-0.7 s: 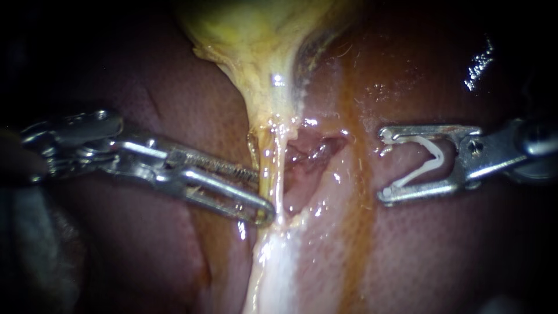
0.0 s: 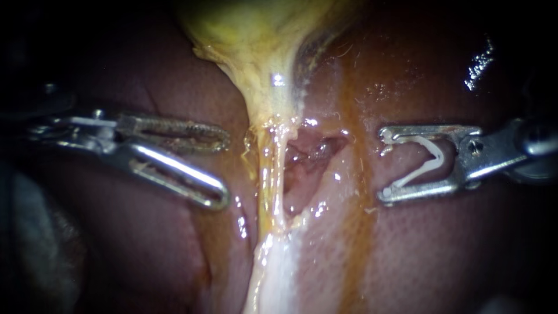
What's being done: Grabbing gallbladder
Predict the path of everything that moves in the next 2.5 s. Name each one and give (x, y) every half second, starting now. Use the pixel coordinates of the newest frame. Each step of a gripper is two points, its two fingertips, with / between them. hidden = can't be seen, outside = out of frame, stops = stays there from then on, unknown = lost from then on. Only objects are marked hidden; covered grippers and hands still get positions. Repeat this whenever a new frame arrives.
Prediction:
left gripper: (228, 139)/(227, 199) (240, 122)/(239, 177) (251, 105)/(250, 154) (259, 112)/(258, 145) (256, 122)/(254, 132) (247, 113)/(244, 123)

